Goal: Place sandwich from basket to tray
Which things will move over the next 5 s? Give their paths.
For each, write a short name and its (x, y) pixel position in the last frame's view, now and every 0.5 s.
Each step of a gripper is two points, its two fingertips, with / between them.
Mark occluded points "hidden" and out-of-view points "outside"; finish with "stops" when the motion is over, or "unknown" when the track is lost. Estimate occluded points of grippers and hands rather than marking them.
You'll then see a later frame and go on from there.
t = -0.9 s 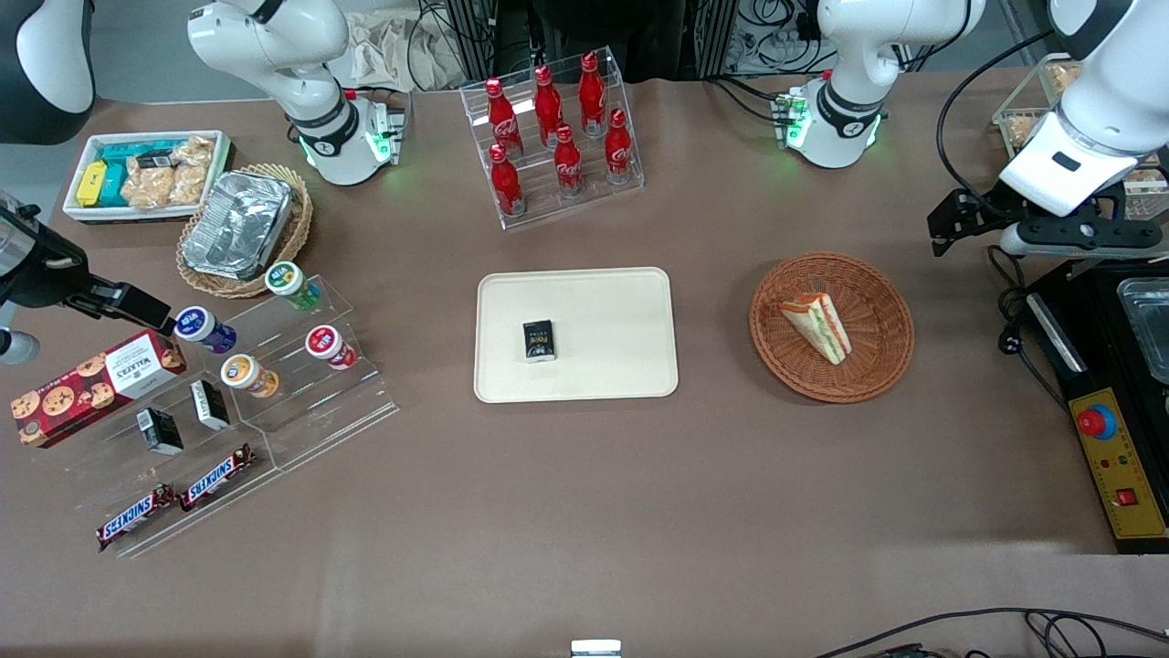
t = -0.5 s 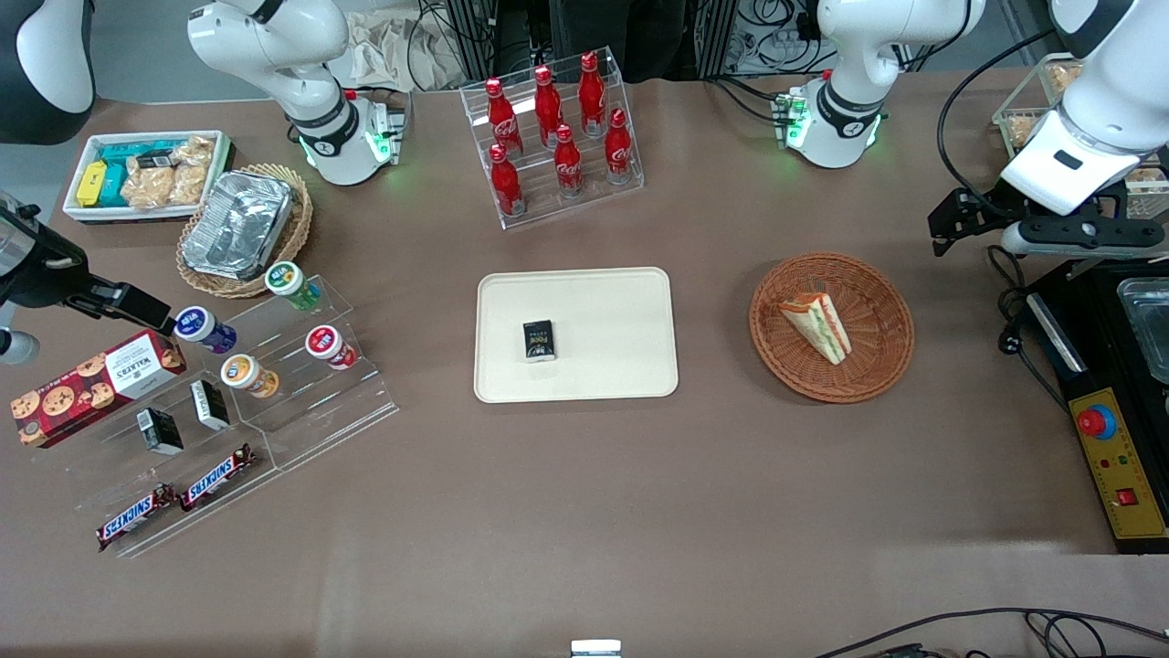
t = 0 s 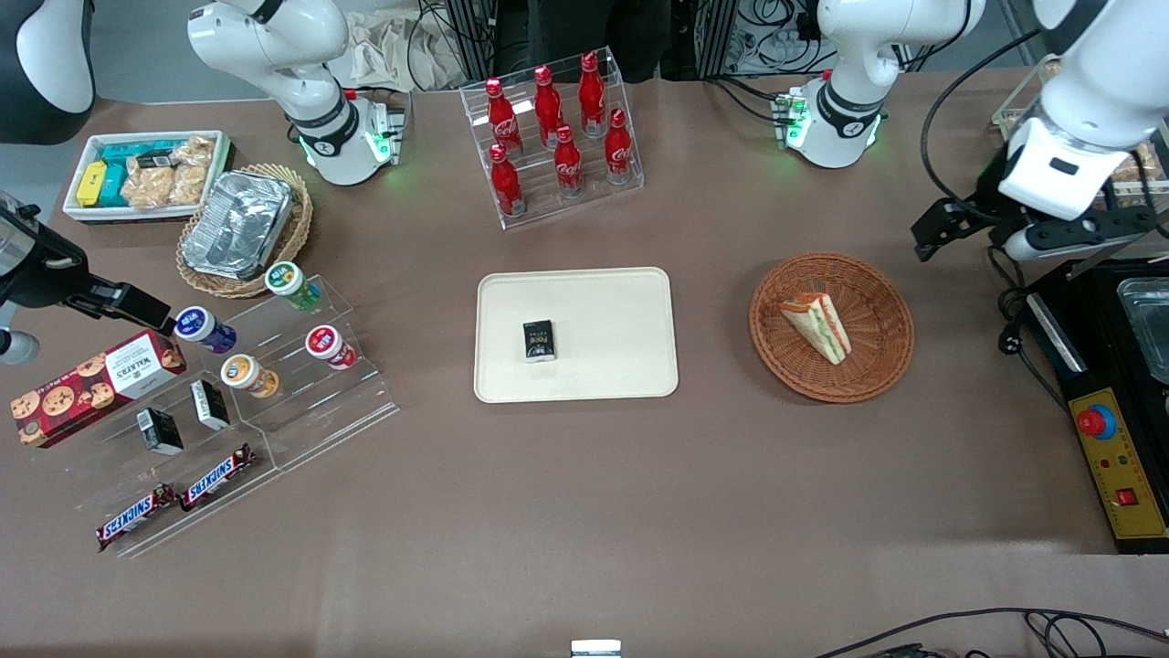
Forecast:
gripper: (922, 257)/(988, 244) (885, 264)/(937, 233) (856, 278)/(900, 241) (834, 296)/(872, 261) (822, 305)/(855, 273) (814, 315)/(846, 284) (812, 318)/(844, 287) (812, 314)/(845, 282) (799, 324)/(831, 293) (800, 322)/(818, 305) (811, 315)/(821, 306)

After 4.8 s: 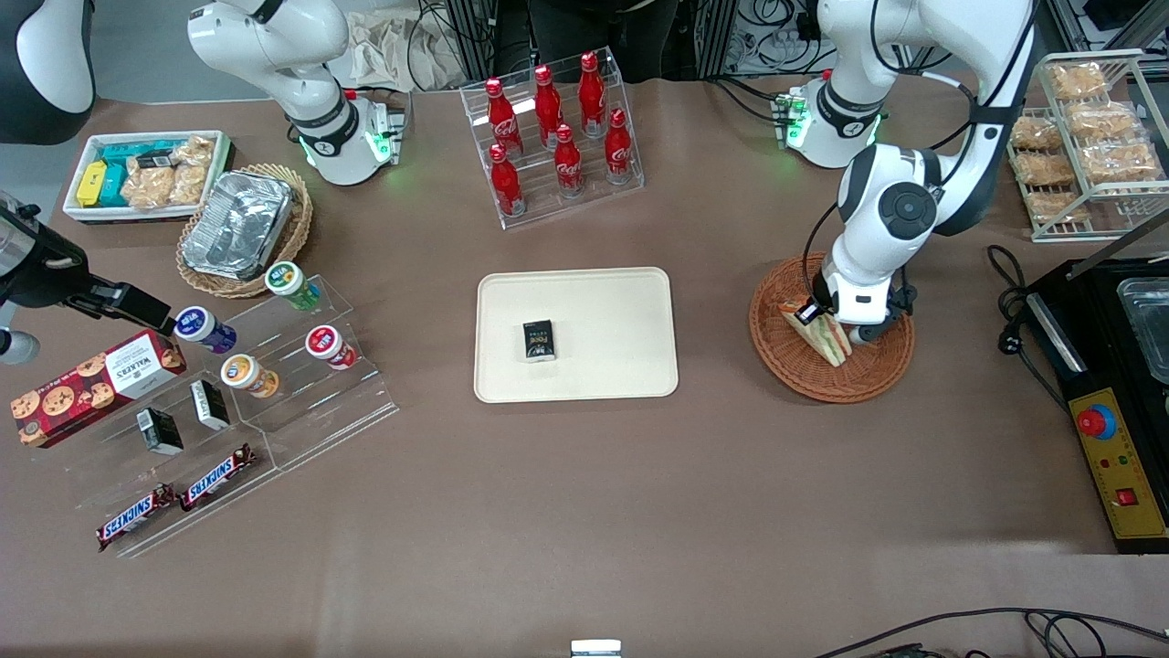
wrapped triangular sandwich: (818, 325) (791, 318) (764, 310) (721, 315) (670, 327) (657, 334) stops
gripper: (805, 319)/(815, 310) (826, 291)/(834, 284) (774, 276)/(786, 272) (705, 289)/(716, 289) (659, 296)/(669, 296) (646, 308)/(655, 307) (640, 313)/(656, 313) (642, 323)/(693, 319) (745, 312)/(806, 301) (890, 276)/(964, 273) (940, 256)/(1020, 259)

